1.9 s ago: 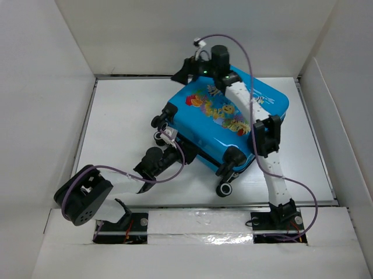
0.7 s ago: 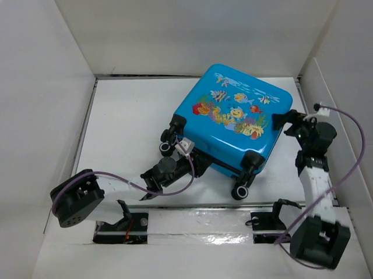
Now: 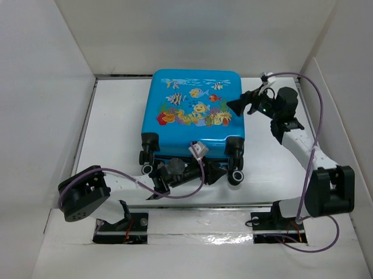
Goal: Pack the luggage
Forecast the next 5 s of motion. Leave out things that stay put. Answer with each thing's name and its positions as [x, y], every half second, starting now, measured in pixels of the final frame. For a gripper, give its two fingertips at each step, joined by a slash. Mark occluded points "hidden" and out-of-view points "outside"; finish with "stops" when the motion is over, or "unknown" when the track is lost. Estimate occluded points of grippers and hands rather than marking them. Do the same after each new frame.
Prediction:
robot's left gripper: [221, 165]/[226, 171] [230, 163]/[236, 169] [235, 159]/[241, 165] [236, 159]/[241, 165] [236, 159]/[241, 165] [235, 157]/[240, 162] [242, 152]/[247, 157] [238, 146]/[250, 156] [174, 127]/[189, 129] [145, 152]/[169, 150] [137, 145]/[159, 141]
robot's right gripper: [227, 102]/[240, 95] [258, 142]/[258, 142] [245, 161]/[250, 159] [240, 162]/[245, 159] [237, 161]/[241, 159] [237, 160]/[237, 160] [232, 165]/[232, 165] [226, 160]/[226, 160] [223, 163]/[223, 163] [219, 165]/[219, 165] [218, 166]/[218, 166]

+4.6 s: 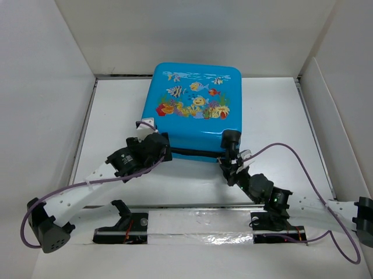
blue fish-print suitcase: [194, 114] [194, 114] [194, 114] [194, 114] [194, 114] [207, 112] [210, 120] [212, 127] [214, 124] [212, 115] [212, 111]
robot's left gripper: [143, 153]/[166, 151] [136, 142]/[159, 138] [132, 141]/[155, 139] [135, 142]/[157, 141] [143, 141]/[154, 142] [165, 143]/[175, 143] [170, 151]/[178, 151] [165, 156]/[173, 156] [170, 154]/[178, 155] [181, 150]/[189, 150] [187, 145]/[196, 145]
robot's right gripper: [219, 165]/[219, 165] [218, 166]/[218, 166] [218, 166]/[218, 166] [218, 166]/[218, 166] [219, 166]/[219, 166] [206, 162]/[206, 162] [168, 168]/[168, 168] [193, 169]/[198, 160] [258, 114]/[277, 113] [236, 90]/[251, 86] [215, 97]/[227, 86]

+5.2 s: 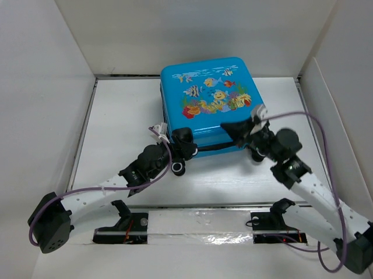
robot's left gripper: [188, 145]/[196, 145] [192, 149]/[204, 151] [190, 151]/[201, 153] [186, 151]/[198, 151] [182, 147]/[194, 147] [167, 154]/[174, 152] [183, 161]/[193, 162] [182, 153]/[190, 153] [186, 149]/[191, 149] [191, 151]/[192, 151] [179, 147]/[180, 147]
robot's right gripper: [221, 122]/[221, 122] [192, 169]/[202, 151] [183, 163]/[194, 145] [181, 159]/[192, 141] [180, 152]/[189, 140] [183, 147]/[191, 138] [183, 146]/[191, 137] [184, 145]/[192, 136] [184, 145]/[191, 136] [185, 144]/[192, 135] [190, 147]/[198, 138]

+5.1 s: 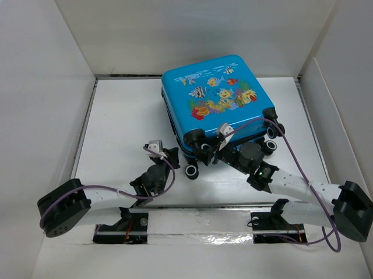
robot's left gripper: [176, 147]/[178, 147] [194, 159]/[203, 161] [194, 155]/[197, 155] [189, 154]/[196, 155] [188, 152]/[191, 152] [184, 152]/[186, 152] [188, 155]/[194, 157] [191, 155]/[198, 157] [190, 152]/[192, 152] [177, 150]/[179, 150] [186, 160]/[192, 161]
robot's right gripper: [193, 149]/[200, 139] [185, 150]/[192, 140] [183, 148]/[191, 139] [183, 148]/[191, 138] [183, 148]/[191, 139] [186, 150]/[193, 141] stops

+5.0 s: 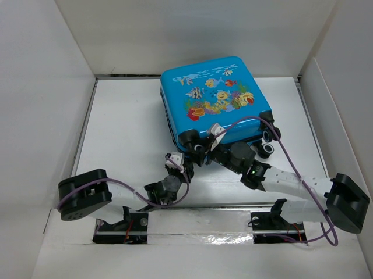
robot's left gripper: [186, 160]/[192, 161] [192, 154]/[197, 154] [187, 152]/[189, 153] [190, 155]/[192, 156] [186, 156]/[191, 157] [184, 152]/[188, 153] [180, 150]/[185, 151] [178, 149]/[183, 150] [172, 148]/[181, 149] [171, 146]/[180, 147] [190, 139]/[198, 142]
robot's right gripper: [185, 151]/[193, 141] [183, 149]/[191, 139] [183, 149]/[191, 139] [184, 151]/[191, 141] [192, 155]/[205, 139] [196, 160]/[198, 158] [187, 155]/[192, 152] [188, 153]/[188, 153] [184, 155]/[188, 152] [184, 153]/[184, 153] [196, 154]/[196, 154]

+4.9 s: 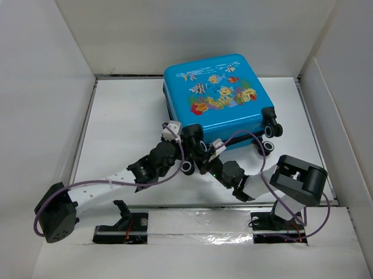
blue fish-print suitcase: [219, 107] [227, 104] [229, 103] [229, 103] [228, 103] [226, 103] stops
robot's left gripper: [183, 140]/[191, 142] [206, 137]/[216, 142] [194, 134]/[204, 138] [196, 144]/[204, 147] [199, 144]/[207, 148] [198, 144]/[206, 148] [192, 149]/[196, 150] [202, 153]/[209, 154] [209, 149]/[216, 150] [208, 149]/[209, 149] [204, 149]/[205, 149]
robot's right gripper: [190, 155]/[190, 155] [195, 153]/[195, 153] [193, 163]/[193, 163] [208, 161]/[217, 158] [212, 153]/[222, 150] [213, 148]/[214, 148] [210, 152]/[210, 152] [219, 150]/[234, 143] [221, 154]/[235, 145] [217, 155]/[234, 144] [205, 144]/[223, 134]

